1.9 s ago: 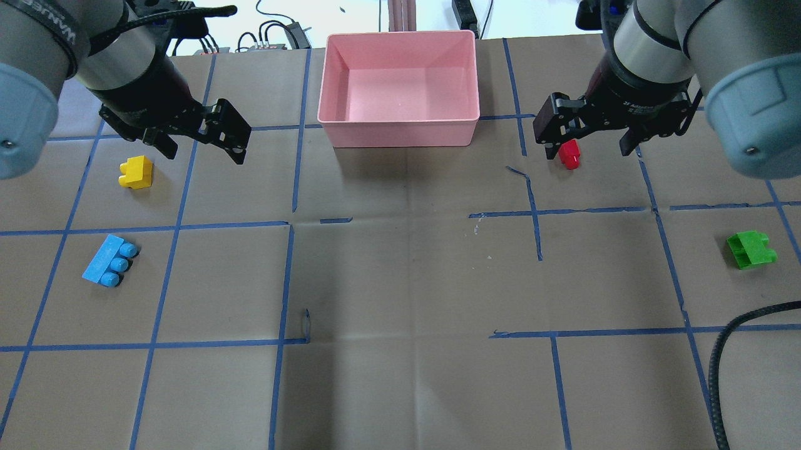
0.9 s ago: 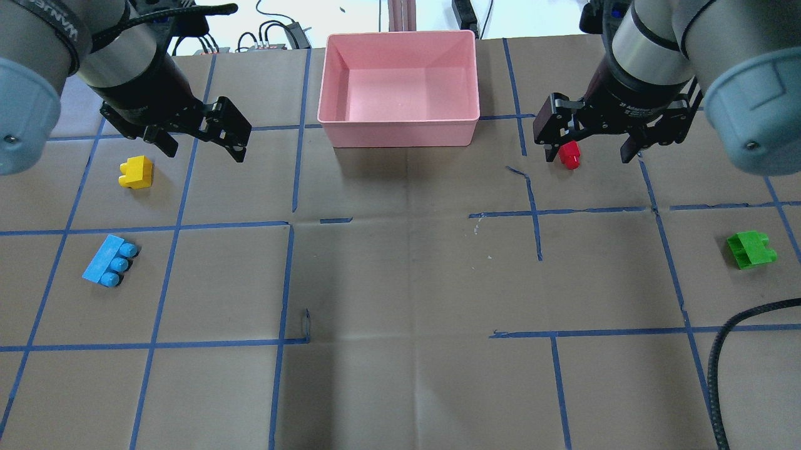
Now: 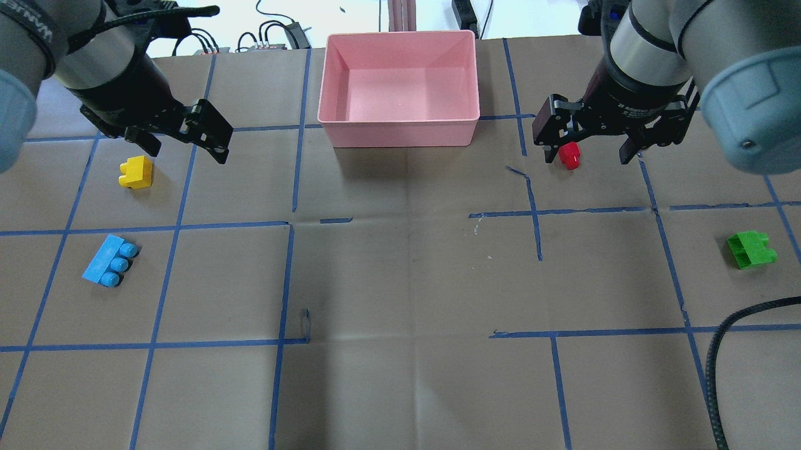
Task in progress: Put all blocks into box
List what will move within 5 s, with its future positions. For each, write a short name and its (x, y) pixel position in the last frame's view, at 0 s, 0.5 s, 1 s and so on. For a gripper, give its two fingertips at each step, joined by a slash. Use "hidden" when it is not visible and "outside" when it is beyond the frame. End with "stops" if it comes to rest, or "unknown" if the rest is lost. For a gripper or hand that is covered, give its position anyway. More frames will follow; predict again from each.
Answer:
robot's left gripper: (142, 152)/(203, 157) (42, 164)/(97, 174) outside/(21, 239) (7, 256)/(49, 269) (39, 256)/(77, 267) (76, 237)/(112, 251) (93, 237)/(127, 251) (100, 244)/(132, 258) stops
robot's right gripper: (550, 157)/(618, 159) (549, 158)/(617, 160) (549, 166)/(617, 167) (609, 166)/(675, 170) (734, 171)/(798, 169) (756, 205)/outside (765, 214)/outside (750, 221)/(800, 224) (736, 231)/(786, 233) (728, 240)/(775, 240) (728, 241)/(775, 241)

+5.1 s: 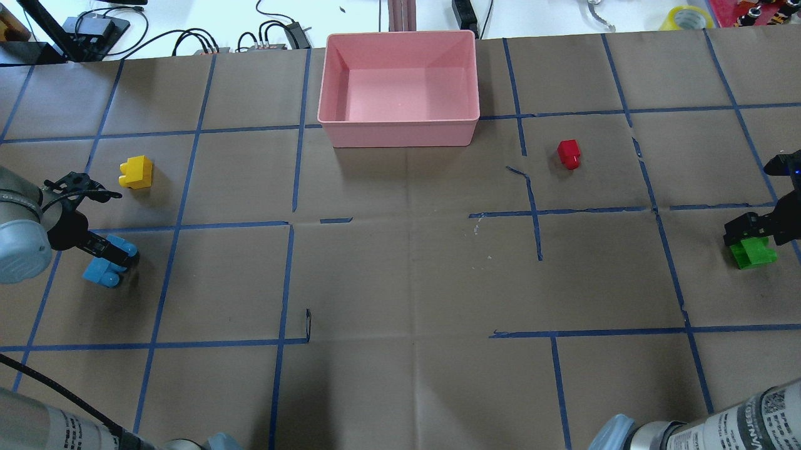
blue block: (110, 260) (109, 260) (100, 251) (68, 218) (80, 157) (168, 96) (281, 60) (340, 62) (361, 77) (368, 89) (372, 95)
green block: (752, 250) (752, 250) (753, 250) (754, 249) (755, 249) (770, 233) (794, 197) (798, 118) (743, 83) (665, 78) (549, 70)
robot's left gripper: (104, 250)/(133, 264) (111, 253)/(131, 263) (108, 252)/(128, 262) (77, 223)/(99, 234) (59, 145)/(83, 155) (166, 76)/(196, 78) (276, 53)/(307, 48) (332, 57)/(360, 50) (347, 67)/(374, 61) (337, 55)/(378, 46) (264, 26)/(310, 20)
robot's right gripper: (729, 242)/(776, 242) (738, 245)/(785, 246) (736, 247)/(783, 249) (736, 248)/(781, 249) (740, 249)/(771, 250) (750, 241)/(782, 242) (786, 198)/outside (795, 116)/outside (727, 81)/(767, 75) (628, 78)/(666, 74) (530, 69)/(566, 70)

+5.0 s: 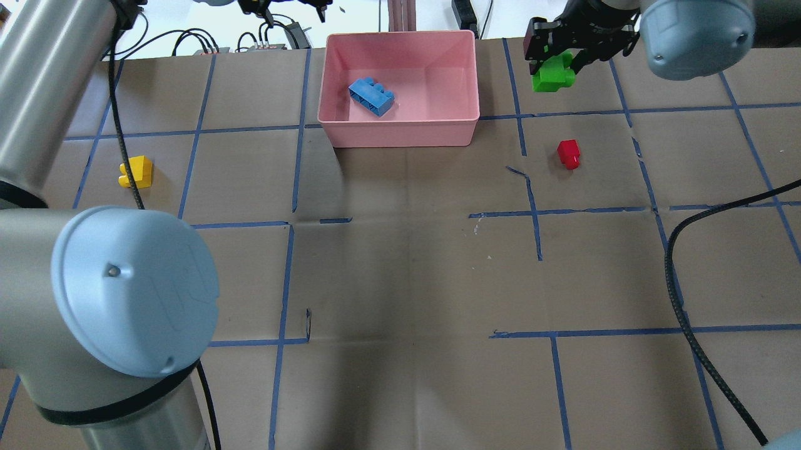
green block: (553, 71) (479, 58) (421, 57) (406, 72) (408, 103) stops
yellow block: (136, 172) (136, 172) (136, 172) (136, 172) (136, 172) (135, 172) (129, 172) (122, 171) (122, 166) (167, 126) (213, 87)
robot's left gripper: (271, 26)/(317, 20) (143, 43)/(190, 37) (57, 99)/(103, 89) (76, 136)/(119, 127) (108, 167)/(147, 159) (117, 176)/(155, 169) (119, 178)/(155, 171) (119, 183)/(145, 177) (107, 173)/(133, 167) (83, 142)/(112, 137) (121, 70)/(152, 68)
robot's right gripper: (535, 70)/(571, 71) (443, 57)/(475, 55) (396, 58)/(424, 54) (385, 63)/(419, 58) (384, 53)/(427, 47) (433, 33)/(479, 23) (540, 46)/(592, 30) (564, 103)/(614, 91) (555, 158)/(600, 148) (558, 168)/(601, 160) (556, 161)/(598, 155)

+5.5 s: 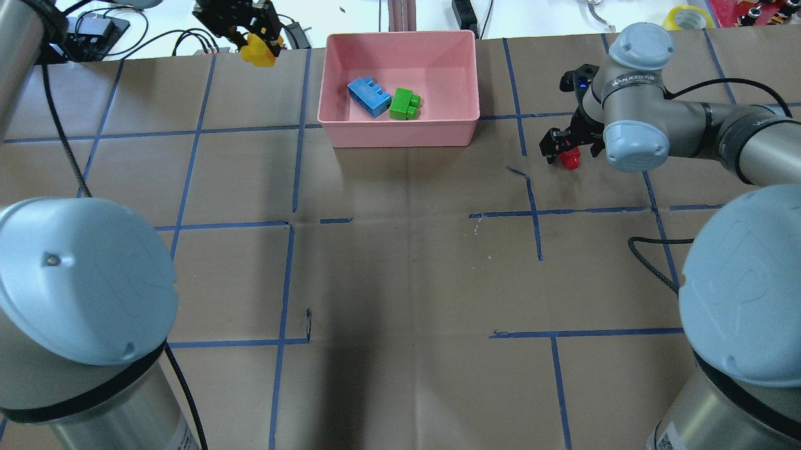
yellow block: (258, 49) (333, 52) (371, 69) (399, 75) stops
red block: (569, 154) (569, 154) (569, 154) (569, 154) (569, 156) (576, 137) (569, 109) (482, 71) (426, 69) (423, 109) (427, 117)
robot's left gripper: (254, 52)/(281, 53) (334, 55)/(360, 60) (362, 68)/(387, 71) (348, 58)/(388, 62) (275, 21)/(321, 24) (182, 24)/(233, 25) (172, 82)/(228, 76) (182, 114)/(242, 106) (180, 135)/(242, 128) stops
robot's right gripper: (550, 160)/(591, 155) (549, 162)/(589, 157) (549, 161)/(590, 156) (550, 160)/(590, 155) (557, 162)/(578, 160) (567, 139)/(583, 137) (561, 89)/(579, 87) (470, 69)/(487, 71) (413, 71)/(429, 73) (397, 67)/(429, 72) (402, 53)/(446, 57)

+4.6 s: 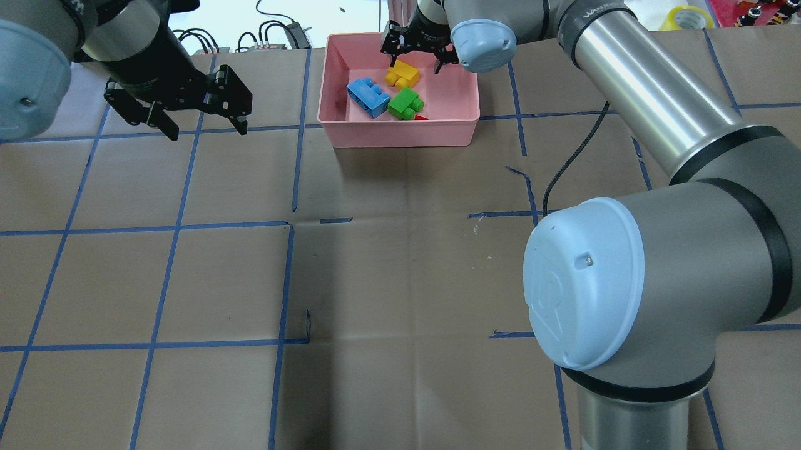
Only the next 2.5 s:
red block: (422, 119) (429, 117) (435, 115) stops
robot's right gripper: (395, 64)/(433, 70) (412, 47)/(456, 49) (472, 49)/(524, 44) (527, 113)/(588, 104) (542, 167)/(605, 158) (542, 163)/(605, 154)

